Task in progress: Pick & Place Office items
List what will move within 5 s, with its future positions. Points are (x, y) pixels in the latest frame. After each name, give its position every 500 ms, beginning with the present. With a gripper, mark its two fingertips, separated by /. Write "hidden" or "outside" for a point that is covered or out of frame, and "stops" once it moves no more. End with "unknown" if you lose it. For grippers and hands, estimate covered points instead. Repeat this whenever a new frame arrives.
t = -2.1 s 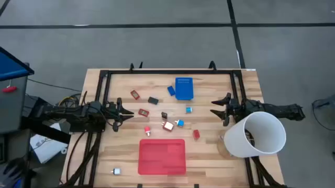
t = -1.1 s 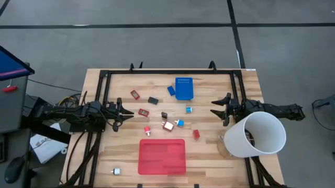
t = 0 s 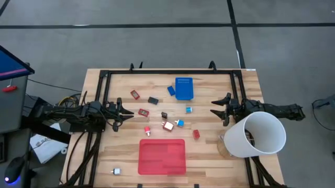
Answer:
robot's left gripper: (134, 114)/(134, 116) (133, 108)/(132, 109) (134, 104)/(133, 105) (139, 106)/(139, 106) (140, 96)/(139, 97) (141, 75)/(144, 79) (124, 85)/(132, 85) (131, 93)/(137, 88) (133, 93)/(139, 88) (137, 95)/(143, 90) (132, 98)/(139, 94)
robot's right gripper: (210, 110)/(211, 102) (210, 110)/(211, 102) (210, 110)/(211, 102) (216, 101)/(215, 96) (226, 84)/(224, 84) (232, 84)/(227, 83) (232, 86)/(226, 86) (232, 87)/(225, 87) (239, 83)/(231, 83) (239, 84)/(231, 83) (242, 82)/(234, 81)

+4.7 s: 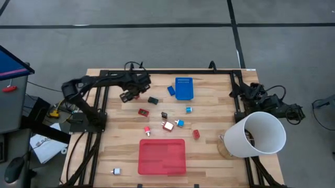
small red rectangular eraser: (135, 95) (135, 95) hidden hidden hidden hidden hidden hidden (176, 81) (186, 86) (184, 86)
robot's left gripper: (134, 97)/(141, 93) (133, 96)/(140, 92) (133, 100)/(139, 95) (133, 99)/(140, 95) (131, 94)/(139, 93) (132, 94)/(138, 94) (136, 96)/(138, 96) (155, 87)/(157, 87) (181, 84)/(182, 84) (184, 87)/(185, 88) (183, 86)/(183, 88)

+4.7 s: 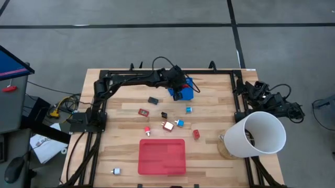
robot's left gripper: (183, 86)/(183, 88) (184, 85)/(184, 87) (186, 81)/(187, 85) (170, 70)/(173, 75) (166, 85)/(168, 86) (171, 86)/(171, 86) (170, 87)/(170, 87) (173, 86)/(173, 86) (170, 88)/(170, 88) stops

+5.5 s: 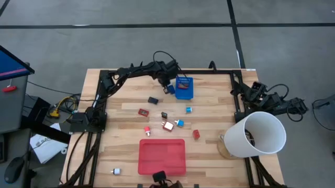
robot's left gripper: (167, 84)/(167, 84) (168, 86)/(168, 86) (169, 85)/(169, 85) (169, 87)/(169, 87) (171, 89)/(171, 89) (175, 83)/(175, 83) (179, 79)/(179, 79) (182, 83)/(182, 83) (177, 82)/(177, 82) (172, 82)/(172, 82) (170, 86)/(170, 86)

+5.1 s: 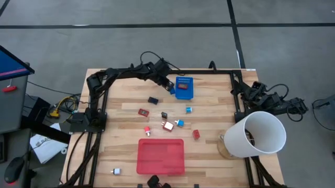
small red rectangular eraser: (183, 86) (183, 86) (183, 86) (183, 86) (183, 86) (183, 86) (183, 86) (180, 86) (174, 85) stops
blue plastic basket: (184, 88) (184, 88) (184, 88) (184, 88) (184, 88) (184, 88) (184, 88) (181, 88) (174, 87) stops
small blue block: (171, 89) (171, 89) (171, 89) (171, 89) (171, 89) (171, 89) (171, 89) (169, 89) (164, 88) stops
robot's left gripper: (170, 85)/(170, 85) (170, 88)/(170, 88) (171, 88)/(171, 88) (166, 84)/(166, 84) (153, 80)/(153, 80) (140, 83)/(140, 83) (139, 84)/(139, 84) (138, 86)/(138, 86) stops
robot's right gripper: (241, 83)/(233, 81) (240, 83)/(233, 81) (240, 83)/(233, 81) (222, 89)/(219, 88) (213, 97)/(214, 97) (204, 97)/(204, 97) (196, 90)/(196, 90) (191, 90)/(191, 90) (181, 90)/(181, 90) (183, 84)/(183, 84) (174, 89)/(174, 89)

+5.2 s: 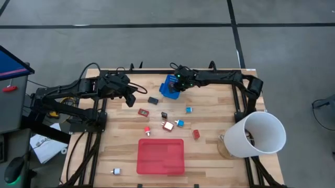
robot's right gripper: (174, 89)/(174, 89) (179, 91)/(179, 91) (182, 91)/(182, 91) (183, 86)/(183, 86) (180, 88)/(180, 88) (181, 86)/(181, 86) (182, 88)/(182, 88) (181, 93)/(181, 93) (183, 91)/(183, 91) (178, 89)/(178, 89) (181, 83)/(181, 83)

